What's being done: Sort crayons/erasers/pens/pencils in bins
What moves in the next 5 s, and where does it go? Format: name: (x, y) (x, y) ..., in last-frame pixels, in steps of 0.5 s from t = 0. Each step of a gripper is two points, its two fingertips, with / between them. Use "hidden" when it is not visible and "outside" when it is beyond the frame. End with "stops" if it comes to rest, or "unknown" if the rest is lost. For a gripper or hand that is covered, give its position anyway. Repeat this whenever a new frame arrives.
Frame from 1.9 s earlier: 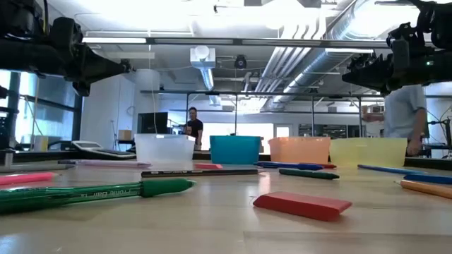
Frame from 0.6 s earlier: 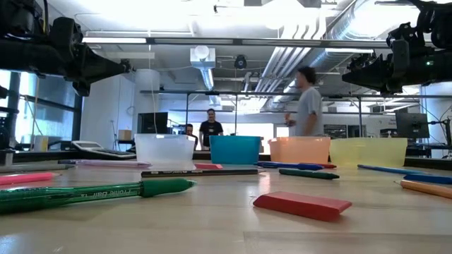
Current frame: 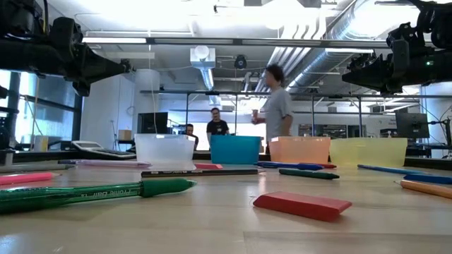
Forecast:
blue pencil: (391, 169) (391, 169) (391, 169) (391, 169) (391, 169) (392, 169) (393, 169) (383, 157) (338, 122) (293, 108) (286, 127)
robot's right gripper: (342, 81)/(342, 81) (342, 56)/(342, 56) (339, 87)/(339, 87) (354, 118)/(354, 118) (375, 153)/(382, 154) (380, 168)/(390, 169) (387, 174)/(391, 174) (383, 162)/(385, 162) (318, 114)/(320, 115) (283, 104)/(284, 104) (287, 133)/(288, 133)

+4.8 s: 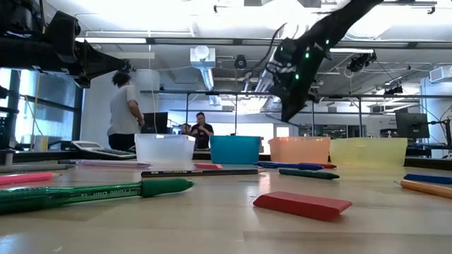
blue pencil: (284, 121) (290, 137) hidden hidden hidden hidden hidden hidden hidden hidden hidden
robot's left gripper: (125, 65)/(125, 65) (125, 65)/(125, 65) (125, 65)/(125, 65) (125, 65)/(125, 65) (125, 65)/(125, 65) (126, 67)/(126, 67) (138, 85)/(138, 85) (117, 110)/(117, 110) (102, 142)/(105, 142) (88, 159)/(94, 160) (89, 163)/(92, 163)
robot's right gripper: (283, 123)/(284, 123) (288, 138)/(289, 138) (291, 145)/(292, 145) (291, 145)/(292, 145) (288, 144)/(294, 144) (275, 108)/(275, 108) (282, 97)/(282, 97) (278, 94)/(278, 94) stops

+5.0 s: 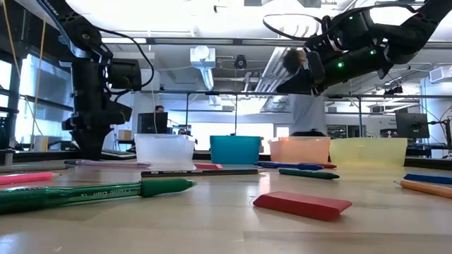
dark crayon: (83, 162) (82, 162) (103, 142) (148, 109) (204, 92) (236, 113) (237, 131) hidden hidden hidden hidden
robot's left gripper: (89, 163)/(92, 163) (92, 160)/(93, 160) (105, 143)/(105, 143) (166, 88)/(166, 88) (214, 83)/(214, 82) (240, 112)/(240, 111) (236, 132)/(237, 132) (234, 133)/(236, 133) (237, 110)/(237, 110) (223, 88)/(223, 88) (191, 85)/(191, 85)

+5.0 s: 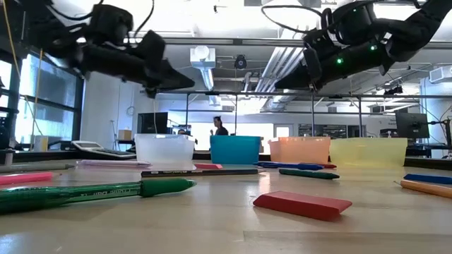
blue pen: (432, 179) (432, 179) (432, 179) (432, 179) (432, 179) (432, 179) (432, 179) (432, 179) (424, 174) (381, 146) (338, 118)
robot's left gripper: (191, 85)/(191, 85) (171, 83)/(171, 83) stops
robot's right gripper: (274, 86)/(274, 86) (274, 86)/(274, 86) (318, 104)/(318, 104) (370, 116)/(370, 116) (414, 139)/(414, 139) (417, 142)/(432, 144) (423, 155)/(446, 155) (422, 181)/(446, 180) (423, 185)/(436, 184) (394, 171)/(401, 171) (338, 119)/(343, 121)

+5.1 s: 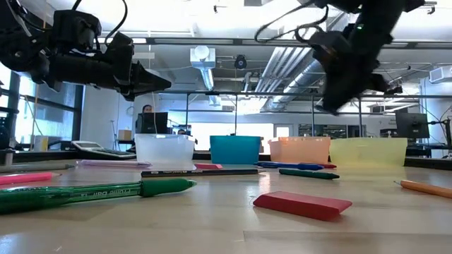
blue pen: (327, 110) (298, 93) (287, 83) (325, 95) (343, 122) hidden hidden hidden hidden hidden hidden
robot's left gripper: (170, 85)/(170, 85) (170, 85)/(170, 85) (170, 85)/(170, 85) (170, 86)/(170, 86) (170, 86)/(170, 86) (170, 86)/(170, 86) (170, 86)/(170, 86) (170, 88)/(170, 88) (170, 88)/(170, 88) (169, 92)/(169, 92) (168, 98)/(168, 98)
robot's right gripper: (322, 109)/(327, 112) (286, 91)/(289, 94) (283, 84)/(286, 87) (325, 96)/(329, 96) (347, 126)/(351, 125) (346, 150)/(350, 149) (345, 150)/(349, 150) (342, 146)/(350, 145) (336, 129)/(340, 128) (307, 105)/(307, 105) (301, 97)/(301, 97)

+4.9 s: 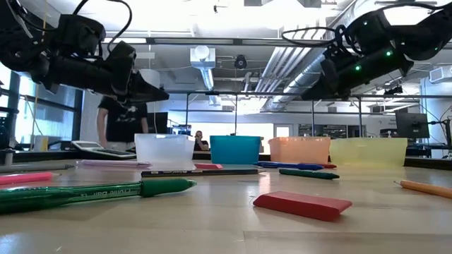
robot's left gripper: (168, 97)/(168, 97) (165, 104)/(165, 104) (163, 111)/(163, 111) (170, 122)/(170, 122) (158, 139)/(158, 139) (152, 145)/(152, 145) (152, 143)/(152, 143) (163, 135)/(163, 134) (172, 116)/(172, 116) (172, 116)/(172, 116) (174, 113)/(174, 113)
robot's right gripper: (301, 98)/(301, 98) (302, 99)/(302, 99) (306, 104)/(306, 104) (301, 102)/(301, 102) (304, 93)/(304, 93) (302, 98)/(302, 98) (302, 102)/(302, 102) (301, 105)/(301, 105) (307, 138)/(309, 139) (310, 168)/(314, 168) (310, 172)/(312, 172)

